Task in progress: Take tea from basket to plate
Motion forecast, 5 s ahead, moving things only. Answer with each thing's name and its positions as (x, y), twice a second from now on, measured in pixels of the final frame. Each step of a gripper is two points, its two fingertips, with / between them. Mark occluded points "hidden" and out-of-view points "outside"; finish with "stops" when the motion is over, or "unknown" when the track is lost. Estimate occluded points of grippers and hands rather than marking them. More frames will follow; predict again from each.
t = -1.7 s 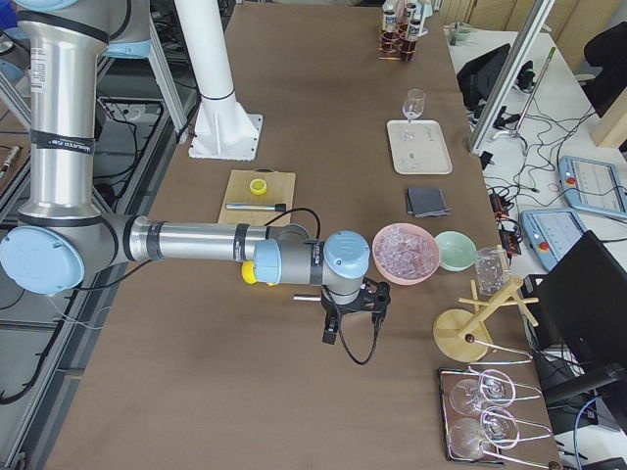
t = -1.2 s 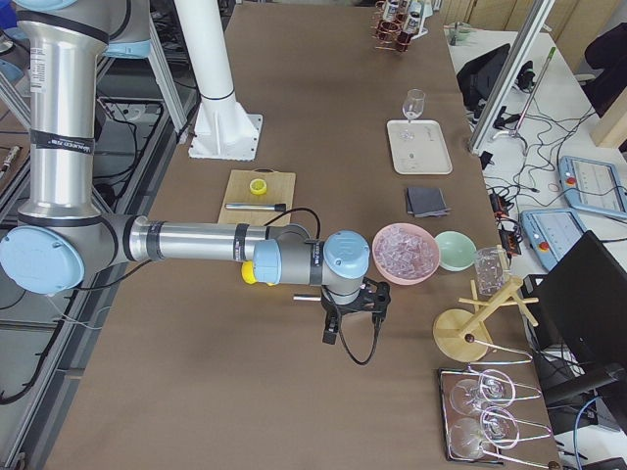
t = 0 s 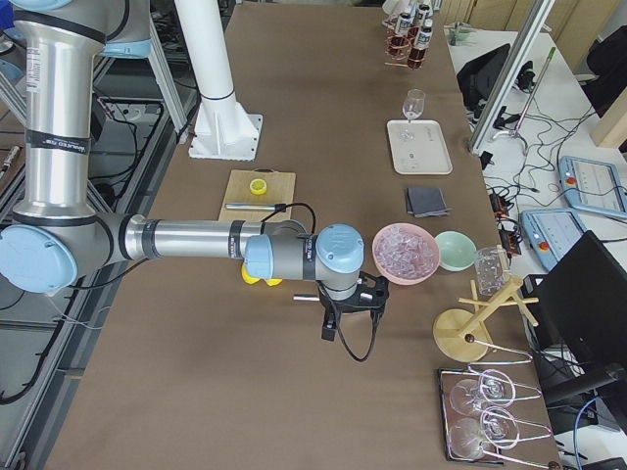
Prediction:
copper wire basket: (405, 43) (392, 52) (378, 62) (358, 69) (347, 84) (339, 100) (331, 117) (329, 121) (328, 124) stops
tea bottle with white cap: (420, 45) (407, 56) (393, 67) (375, 75) (364, 90) (355, 107) (345, 124) (343, 128) (342, 131) stops
tea bottle with white cap: (400, 33) (385, 44) (370, 54) (351, 60) (340, 75) (330, 92) (321, 109) (319, 114) (318, 116) stops
tea bottle with white cap: (415, 28) (401, 36) (387, 43) (368, 49) (358, 64) (350, 83) (343, 101) (341, 105) stops
robot's left gripper: outside outside (389, 5)/(383, 5) (374, 10)/(368, 11) (355, 25)/(350, 26) (344, 43)/(338, 44) (337, 60)/(331, 60) (334, 68)/(328, 68) (334, 70)/(328, 70) stops
robot's right gripper: (338, 299)/(331, 333) (340, 297)/(333, 331) (339, 296)/(332, 330) (337, 287)/(334, 322) (346, 269)/(351, 303) (360, 229)/(372, 261) (359, 210)/(380, 236) (363, 190)/(384, 215) (362, 169)/(382, 192) (352, 136)/(370, 158) (355, 116)/(371, 136)

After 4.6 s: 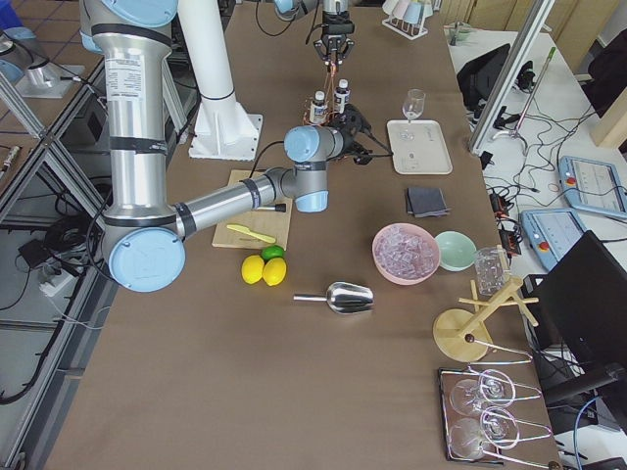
tea bottle with white cap: (341, 133) (341, 133) (341, 133) (341, 133) (341, 133) (341, 133) (341, 133) (341, 133) (342, 131) (345, 124) (347, 117)
robot's right gripper: (352, 134)/(370, 155) (355, 114)/(371, 134) (355, 104)/(370, 122) (354, 106)/(366, 120) (350, 100)/(359, 112) (343, 100)/(354, 113) (344, 104)/(355, 117) (344, 107)/(355, 119) (347, 111)/(353, 118) (348, 104)/(354, 110) (354, 93)/(360, 98)

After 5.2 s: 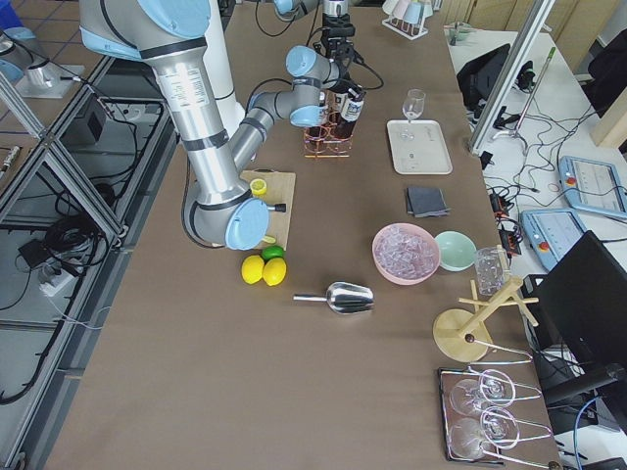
copper wire basket: (328, 126) (329, 126) (330, 126) (333, 123) (338, 116) (351, 99) (367, 78) (382, 58) (383, 51) (385, 44) (386, 37)
tea bottle with white cap: (349, 114) (370, 113) (392, 113) (413, 115) (434, 120) (436, 127) (430, 134) (425, 141) stops
tea bottle with white cap: (316, 118) (318, 118) (319, 118) (323, 115) (329, 109) (341, 92) (356, 72) (371, 53) (373, 45) (375, 37) (377, 31)
tea bottle with white cap: (339, 108) (339, 108) (340, 108) (343, 104) (347, 98) (359, 81) (373, 61) (386, 41) (388, 36) (391, 30) (393, 26)
robot's left gripper: (332, 74)/(326, 74) (332, 74)/(326, 74) (332, 74)/(326, 75) (335, 72)/(330, 73) (343, 62)/(338, 63) (359, 43)/(353, 44) (378, 21)/(372, 22) (384, 4)/(379, 5) outside outside outside
robot's right gripper: (361, 86)/(367, 91) (380, 71)/(386, 78) (410, 79)/(416, 86) (448, 83)/(454, 90) (458, 91)/(463, 97) (445, 102)/(449, 108) (438, 111)/(442, 117) (436, 116)/(440, 122) (434, 115)/(439, 122) (428, 108)/(439, 123) (425, 95)/(437, 110)

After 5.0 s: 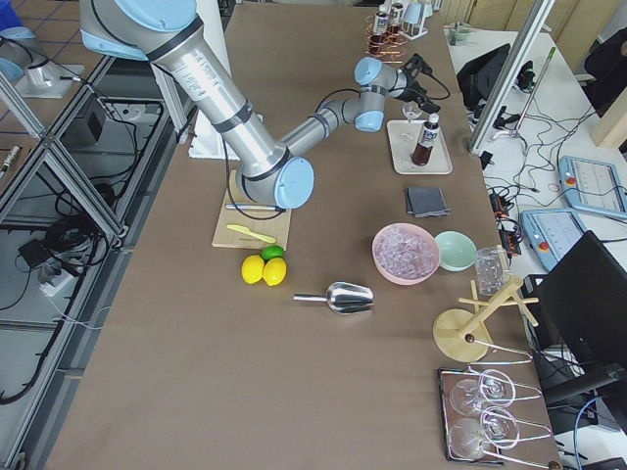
robot's right gripper: (426, 96)/(438, 111) (406, 104)/(418, 120) (397, 130)/(406, 147) (396, 185)/(407, 203) (365, 247)/(373, 274) (348, 275)/(348, 308) (345, 288)/(343, 322) (348, 301)/(349, 336) (353, 302)/(356, 337) (358, 285)/(360, 319) (358, 288)/(360, 321)

